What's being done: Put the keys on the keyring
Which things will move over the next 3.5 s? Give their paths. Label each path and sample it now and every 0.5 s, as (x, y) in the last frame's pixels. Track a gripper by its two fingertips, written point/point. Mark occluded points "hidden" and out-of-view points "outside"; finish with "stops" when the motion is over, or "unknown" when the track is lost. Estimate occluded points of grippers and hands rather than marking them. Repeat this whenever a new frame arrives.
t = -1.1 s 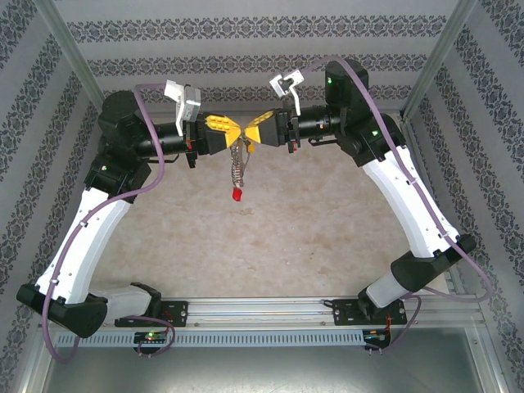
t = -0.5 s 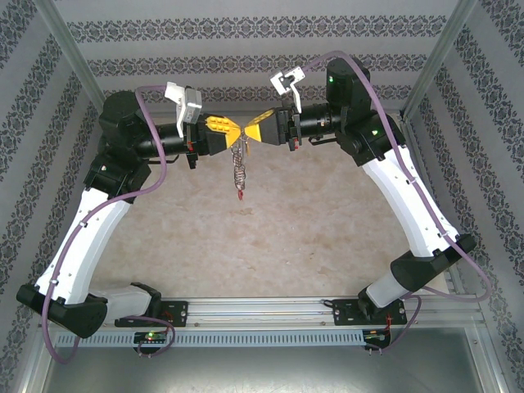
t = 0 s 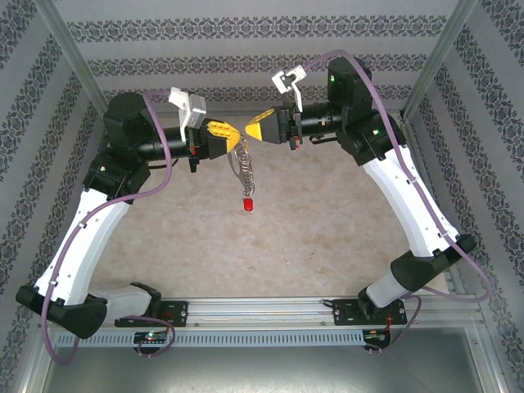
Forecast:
metal keyring plate with rings: (242, 166) (245, 174) (249, 184) (252, 193) (252, 200) (251, 207) stops
key with red tag: (248, 205) (250, 208) (260, 211) (266, 213) (251, 215) (235, 216) (229, 216) (229, 216)
key with yellow tag: (246, 142) (252, 153) (256, 165) (259, 182) (267, 199) (275, 217) (278, 224) (278, 224)
robot's left gripper: (239, 136)/(239, 136) (231, 141)/(236, 153) (215, 139)/(227, 154) (209, 144)/(225, 156) (210, 148)/(231, 162) (195, 163)/(219, 169) (159, 183)/(189, 183) (149, 201)/(178, 199)
robot's right gripper: (248, 130)/(248, 130) (249, 136)/(249, 136) (256, 154)/(256, 154) (246, 172)/(247, 172) (267, 204)/(268, 204) (281, 199)/(290, 197) (327, 168)/(359, 169) (352, 186)/(381, 192)

